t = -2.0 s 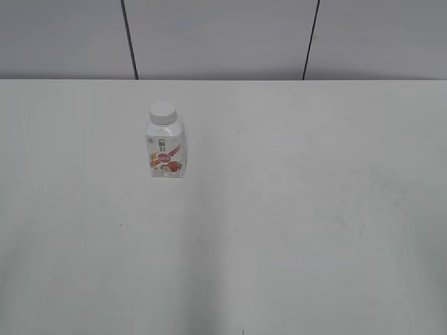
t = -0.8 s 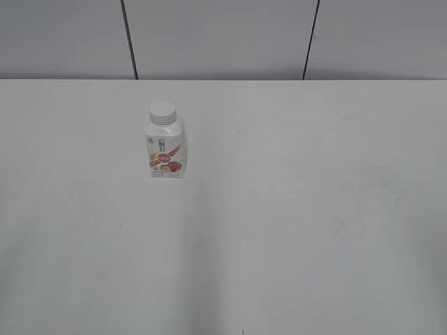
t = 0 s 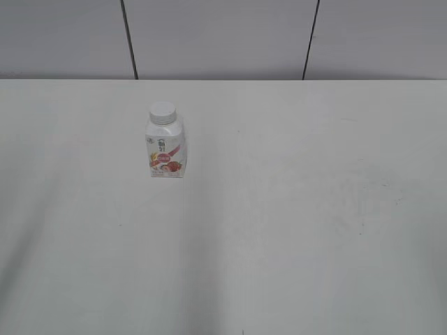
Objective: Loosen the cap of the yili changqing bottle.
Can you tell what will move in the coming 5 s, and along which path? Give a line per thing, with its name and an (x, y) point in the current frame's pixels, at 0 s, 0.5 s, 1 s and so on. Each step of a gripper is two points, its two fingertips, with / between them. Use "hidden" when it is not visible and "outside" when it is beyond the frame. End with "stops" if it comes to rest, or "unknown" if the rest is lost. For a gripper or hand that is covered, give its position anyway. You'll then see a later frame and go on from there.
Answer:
white yogurt bottle: (166, 146) (166, 146) (166, 146) (166, 146) (166, 146) (166, 146) (166, 146) (168, 146) (202, 156) (236, 166) (247, 178)
white bottle cap: (163, 112) (163, 112) (163, 112) (163, 112) (163, 112) (163, 112) (163, 112) (164, 112) (199, 120) (235, 128) (247, 141)
robot's left gripper: outside outside (12, 91)/(54, 103) (89, 126)/(112, 150) (117, 127)/(133, 148) (144, 122)/(150, 143) (157, 138)/(161, 159) (172, 144)/(173, 163) (181, 147)/(182, 162) (242, 161)/(243, 178) (251, 179)/(254, 197)

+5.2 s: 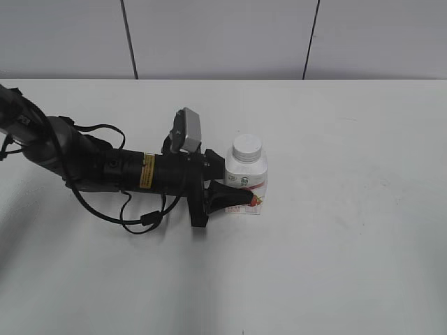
robot's right gripper: outside outside outside outside outside (426, 91)/outside (276, 95)/(315, 105) (230, 118)/(265, 123) (226, 130)/(261, 133) (229, 137)/(257, 139) (231, 140)/(257, 139)

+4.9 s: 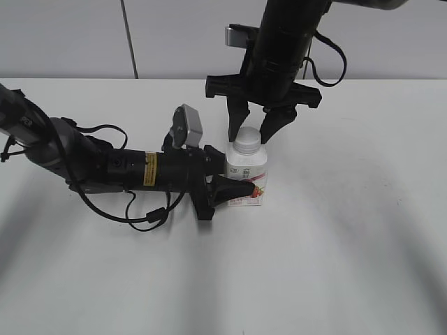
white bottle cap: (247, 139) (247, 139) (247, 138) (248, 137) (265, 120) (285, 103) (360, 98) (417, 168) (413, 173) (410, 179) (409, 181)
robot's left gripper: (249, 173)/(254, 189) (249, 173)/(254, 189) (249, 173)/(254, 189) (250, 173)/(255, 189) (250, 173)/(255, 190) (249, 173)/(254, 190) (250, 174)/(254, 190) (250, 174)/(254, 190) (250, 174)/(254, 190) (251, 172)/(256, 195) (253, 151)/(259, 180)
robot's right gripper: (231, 139)/(257, 140) (236, 145)/(252, 133) (243, 147)/(245, 129) (245, 145)/(241, 126) (247, 130)/(245, 110) (274, 107)/(286, 90) (353, 108)/(373, 105) (402, 168)/(424, 169) (395, 176)/(423, 177) (392, 165)/(424, 167) (395, 156)/(427, 158)

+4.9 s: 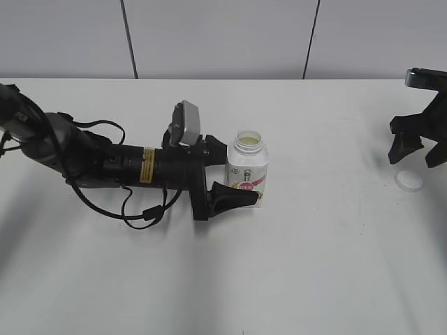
robot's left gripper: (252, 164)/(258, 193) (255, 116)/(261, 145) (196, 26)/(218, 50) outside (23, 9)/(62, 20) (56, 9)/(89, 19) (58, 0)/(92, 10) (65, 1)/(96, 10) (67, 2)/(98, 10) (71, 2)/(101, 11) outside
robot's right gripper: (392, 161)/(425, 163) (410, 114)/(445, 117) (426, 86)/outside (443, 74)/outside outside outside outside outside stops

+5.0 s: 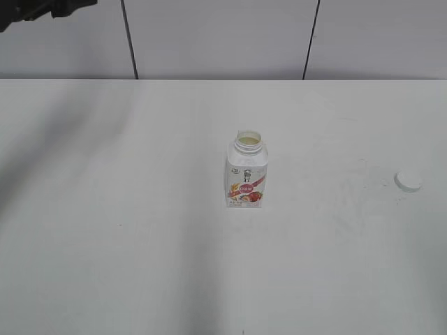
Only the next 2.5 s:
robot's left gripper: outside (30, 25)/(71, 27) (1, 68)/(44, 73) outside outside outside

